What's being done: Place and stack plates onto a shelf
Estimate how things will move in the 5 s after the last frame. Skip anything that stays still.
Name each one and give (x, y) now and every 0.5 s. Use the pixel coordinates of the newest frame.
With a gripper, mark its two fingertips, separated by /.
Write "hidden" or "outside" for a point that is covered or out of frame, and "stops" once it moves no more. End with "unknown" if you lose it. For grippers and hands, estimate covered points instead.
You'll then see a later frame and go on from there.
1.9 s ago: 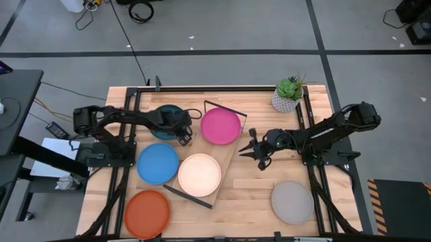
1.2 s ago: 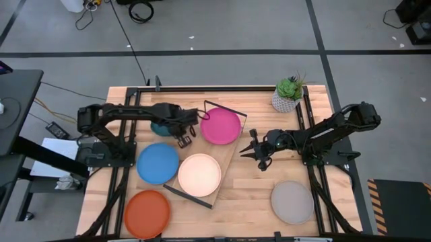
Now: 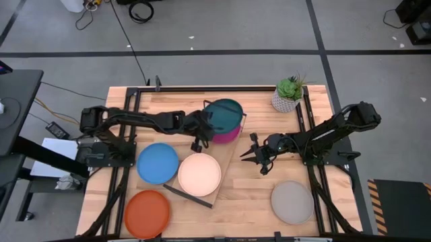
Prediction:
teal plate: (223, 116) (223, 130) (219, 129) stops
blue plate: (158, 163) (158, 163) (158, 163) (158, 163) (158, 163) (159, 165) (165, 162) (170, 151) (174, 146) (174, 142) (172, 136)
robot's left gripper: (215, 133)/(215, 134) (213, 147)/(213, 148) (213, 144)/(212, 148) (185, 140)/(186, 145) (165, 140)/(168, 146) (164, 143)/(165, 147) (165, 143)/(165, 143) (168, 128)/(168, 128) (169, 124)/(171, 129) (164, 131)/(167, 136) (163, 127)/(163, 127)

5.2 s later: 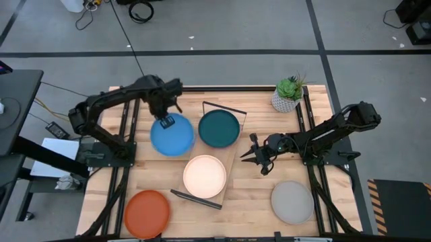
blue plate: (172, 134) (199, 129) (215, 129) (219, 127) (222, 125) (222, 124) (223, 123) (222, 125) stops
robot's left gripper: (161, 119)/(162, 120) (188, 118)/(188, 118) (200, 116)/(200, 116) (204, 112)/(207, 113) (213, 119)/(214, 122) (221, 141)/(221, 146) (222, 132)/(222, 137) (217, 134)/(218, 138) (220, 141)/(220, 146) (214, 149)/(213, 155) (207, 140)/(206, 143)

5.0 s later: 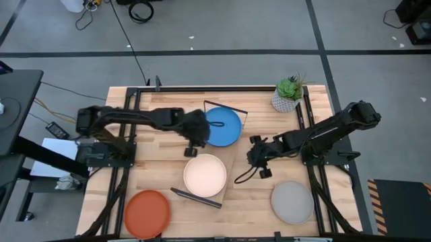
gray plate: (292, 202) (292, 202) (292, 202) (280, 194) (248, 167) (234, 170) (221, 173) (207, 176) stops
robot's left gripper: (207, 140)/(206, 143) (198, 133)/(198, 136) (199, 125)/(199, 129) (202, 126)/(202, 130) (201, 119)/(202, 124) (185, 119)/(186, 124) (171, 113)/(173, 118) (169, 117)/(171, 121) (163, 150)/(164, 154) (163, 181)/(164, 184) (156, 190)/(157, 194)
robot's right gripper: (248, 163)/(247, 160) (274, 183)/(271, 176) (282, 187)/(279, 181) (277, 176)/(277, 175) (251, 147)/(251, 146) (221, 146)/(221, 145) (203, 155)/(203, 154) (207, 153)/(204, 149) (223, 160)/(221, 156) (233, 165)/(231, 162) (233, 157)/(231, 153)

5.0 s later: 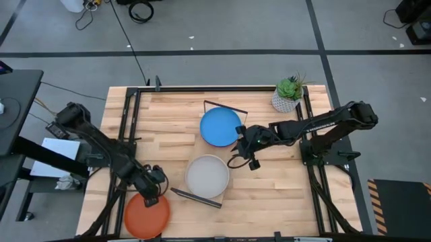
orange plate: (147, 214) (148, 218) (149, 221) (179, 173) (199, 140) (211, 129) (219, 123) stops
robot's left gripper: (156, 190)/(157, 194) (151, 197)/(151, 198) (149, 201)/(149, 201) (167, 157)/(168, 157) (185, 124)/(186, 125) (194, 121)/(194, 121) (203, 114)/(204, 114) (202, 115)/(205, 117) (201, 116)/(204, 120) (206, 117)/(208, 122) (196, 125)/(197, 129)
robot's right gripper: (233, 157)/(231, 153) (233, 157)/(231, 153) (233, 157)/(231, 153) (240, 151)/(239, 147) (250, 140)/(250, 135) (248, 143)/(248, 138) (248, 143)/(248, 139) (248, 144)/(248, 140) (249, 146)/(248, 142) (252, 147)/(251, 143) (260, 139)/(260, 137)

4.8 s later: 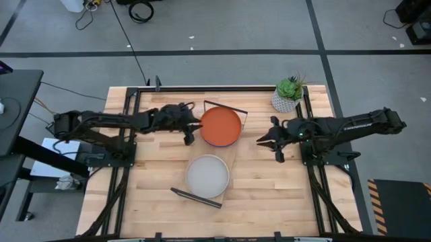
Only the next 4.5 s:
robot's left gripper: (202, 122)/(203, 126) (187, 127)/(188, 131) (174, 132)/(175, 136) (170, 133)/(170, 137) stops
robot's right gripper: (257, 145)/(256, 142) (266, 135)/(266, 134) (274, 131)/(274, 130) stops

